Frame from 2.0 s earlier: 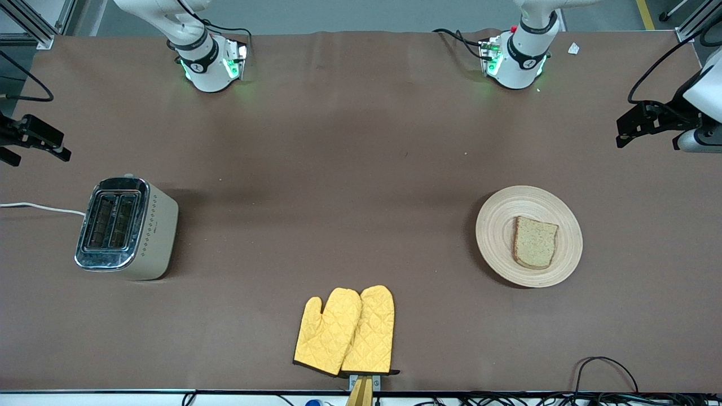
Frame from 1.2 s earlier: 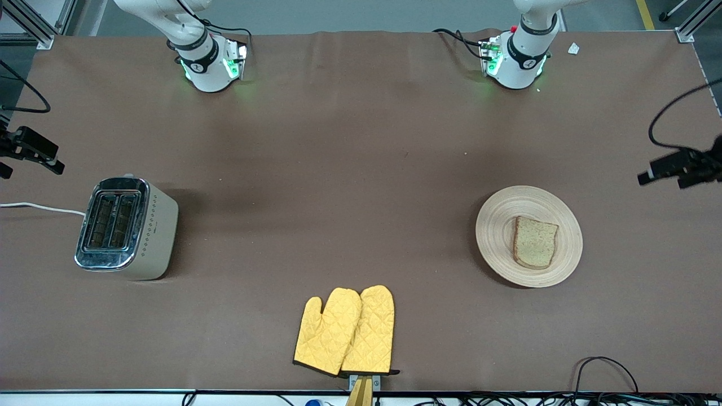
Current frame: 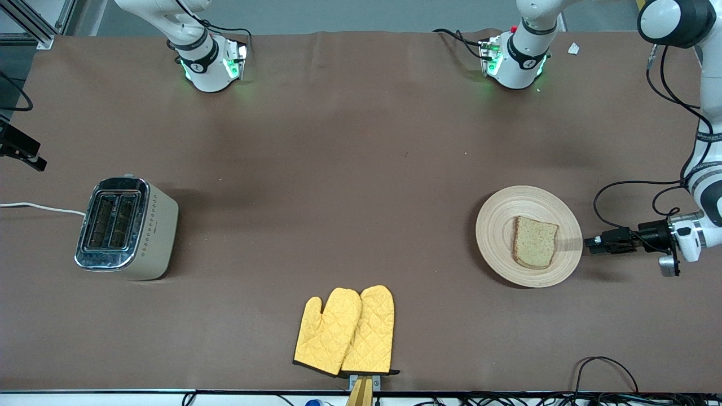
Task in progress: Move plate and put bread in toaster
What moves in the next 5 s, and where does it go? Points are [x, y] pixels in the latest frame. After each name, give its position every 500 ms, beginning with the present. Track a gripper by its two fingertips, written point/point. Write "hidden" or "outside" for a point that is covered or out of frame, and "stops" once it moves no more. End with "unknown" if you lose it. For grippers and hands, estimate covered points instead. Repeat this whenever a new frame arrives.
round wooden plate: [529, 236] [529, 236] [529, 236] [514, 238] [474, 241] [420, 239] [366, 237] [334, 236] stops
slice of bread: [535, 242] [535, 242] [535, 242] [520, 245] [480, 247] [427, 245] [374, 243] [342, 241] stops
robot's left gripper: [587, 244]/[592, 250] [578, 243]/[582, 248] [572, 243]/[574, 246] [563, 246]/[564, 247] [521, 263]/[521, 264] [424, 265]/[425, 266] [377, 244]/[378, 245] [380, 252]/[389, 255] [470, 281]/[489, 284] [554, 244]/[587, 248] [601, 204]/[645, 204]
robot's right gripper: outside/[44, 168] outside/[40, 166] outside/[45, 164] outside/[48, 164] [0, 166]/[49, 163] [21, 162]/[69, 157] [108, 189]/[147, 180] [201, 209]/[235, 203] [256, 235]/[288, 228] [297, 252]/[319, 247] [316, 253]/[331, 248]

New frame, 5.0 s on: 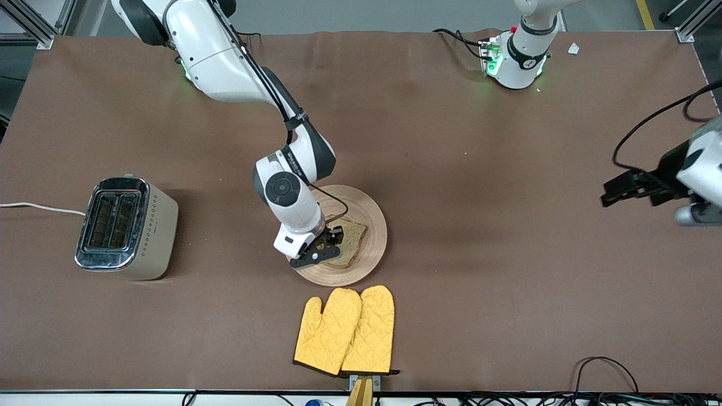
slice of bread: [342, 241] [342, 241] [342, 241] [343, 242] [336, 235] [263, 226] [184, 218] [141, 222] [114, 225] [86, 224] [78, 222]
robot's left gripper: [604, 202]/[649, 202] [630, 152]/[682, 149] [620, 143]/[670, 140] [619, 143]/[670, 141] [620, 143]/[670, 141] [620, 144]/[670, 142] [611, 145]/[660, 144] [606, 145]/[655, 145] [602, 146]/[650, 147] [595, 151]/[641, 152] [594, 153]/[640, 154]
robot's right gripper: [317, 252]/[332, 248] [317, 257]/[333, 253] [317, 261]/[332, 257] [326, 259]/[328, 259] [319, 250]/[322, 249] [226, 241]/[229, 240] [152, 225]/[155, 225] [99, 203]/[102, 205] [61, 208]/[63, 210] [62, 206]/[64, 208] [67, 203]/[69, 205]

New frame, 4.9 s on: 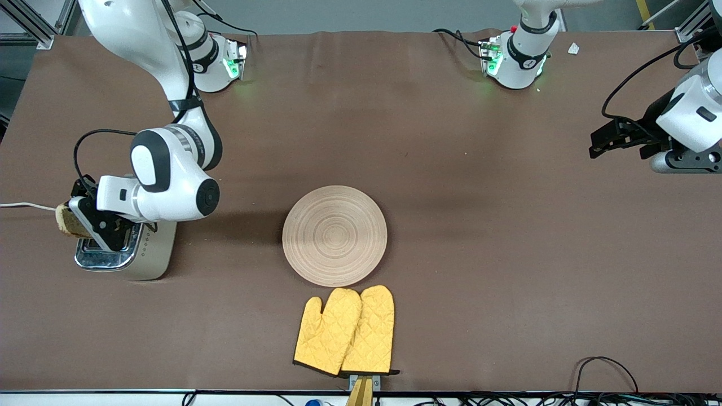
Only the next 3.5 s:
slice of bread: [77, 222] [84, 223] [97, 228] [97, 230] hidden hidden [115, 226] [115, 226]
robot's left gripper: [594, 153]/[640, 154] [593, 154]/[639, 155] [593, 155]/[639, 156] [595, 155]/[641, 156] [601, 152]/[650, 152] [604, 148]/[653, 148] stops
robot's right gripper: [67, 203]/[69, 205] [73, 204]/[75, 206] [89, 210]/[90, 212] [83, 207]/[91, 221] [84, 204]/[106, 237] [63, 214]/[107, 241] [42, 201]/[95, 215] [13, 166]/[69, 168]

